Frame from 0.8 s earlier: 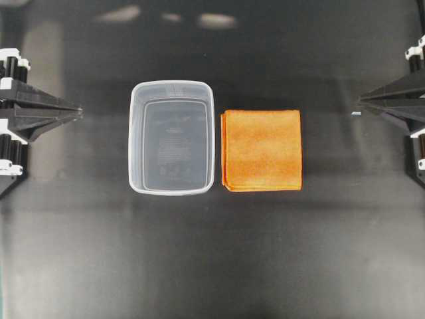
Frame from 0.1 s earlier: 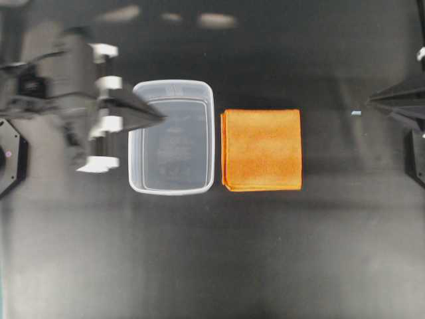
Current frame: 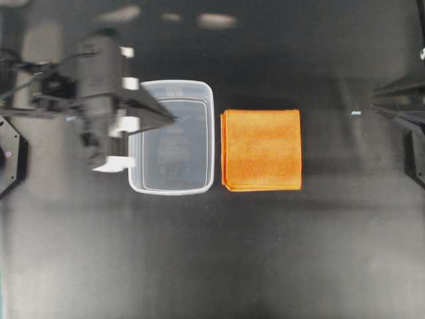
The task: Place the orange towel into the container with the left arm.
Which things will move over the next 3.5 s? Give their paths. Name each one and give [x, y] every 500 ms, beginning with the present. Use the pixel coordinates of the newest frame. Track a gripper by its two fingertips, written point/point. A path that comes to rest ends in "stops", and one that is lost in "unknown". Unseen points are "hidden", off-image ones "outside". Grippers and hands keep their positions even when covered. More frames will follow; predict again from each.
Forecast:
orange towel: [262, 151] [262, 151] [264, 148] [266, 145] [268, 142] [237, 139] [206, 136] [175, 133]
robot's left gripper: [168, 116]/[168, 121] [232, 101]/[233, 146] [264, 123]/[264, 166] [260, 138]/[260, 167] [272, 137]/[271, 144] [194, 107]/[194, 115] [177, 118]/[177, 125] [174, 124]/[174, 131]
robot's right gripper: [378, 107]/[377, 88] [410, 120]/[405, 58] outside stops

